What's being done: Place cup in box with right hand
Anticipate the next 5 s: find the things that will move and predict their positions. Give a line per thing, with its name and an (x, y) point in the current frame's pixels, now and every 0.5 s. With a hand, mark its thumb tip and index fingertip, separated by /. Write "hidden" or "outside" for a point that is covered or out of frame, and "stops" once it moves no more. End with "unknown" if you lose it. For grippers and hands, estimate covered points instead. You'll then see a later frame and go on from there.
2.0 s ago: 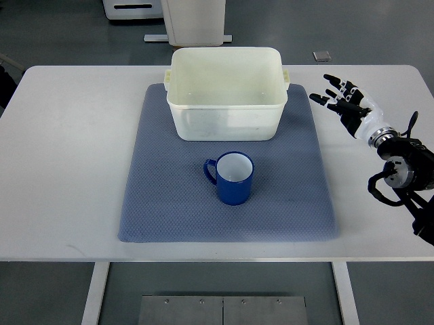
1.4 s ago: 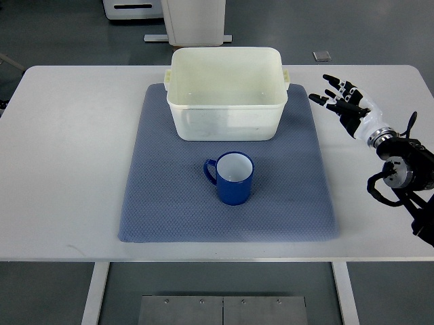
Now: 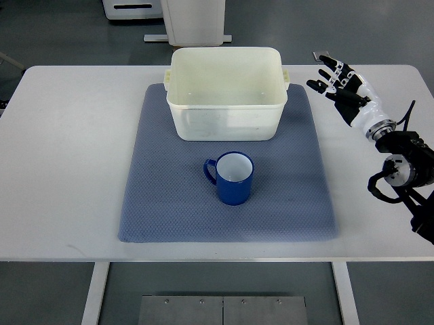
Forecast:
black and white robot hand: (307, 83)/(320, 57) (312, 77)/(326, 50) (318, 71)/(333, 45) (292, 59)/(303, 24) (261, 46)/(266, 1) (243, 97)/(239, 45) (226, 147)/(212, 89) (224, 166)/(208, 108) (228, 166)/(214, 110) (231, 167)/(218, 114) (236, 172)/(225, 120)

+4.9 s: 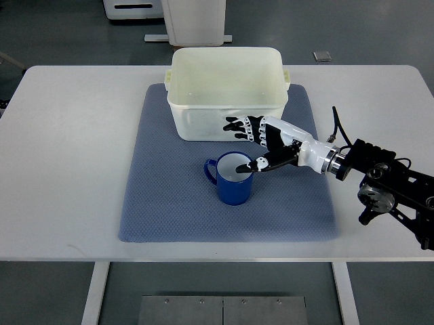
blue cup: (233, 178) (233, 178) (233, 178) (233, 178) (233, 178) (235, 172) (246, 137) (255, 100) (249, 80) (243, 60) (240, 65)
black and white robot hand: (237, 170)/(227, 118) (232, 177)/(221, 125) (230, 183)/(220, 132) (230, 188)/(221, 139) (230, 190)/(220, 148) (231, 183)/(223, 147) (242, 148)/(244, 107) (250, 108)/(261, 65) (240, 85)/(254, 47) (230, 62)/(248, 29) (226, 68)/(245, 36)

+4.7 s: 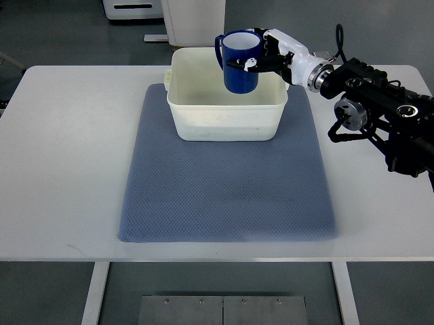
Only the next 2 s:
blue cup: (241, 61) (240, 69) (239, 77) (228, 89) (210, 106)
black and white robot hand: (227, 63)/(245, 31) (226, 73)/(245, 40) (225, 83)/(244, 49) (237, 74)/(253, 40) (262, 50)/(273, 16)

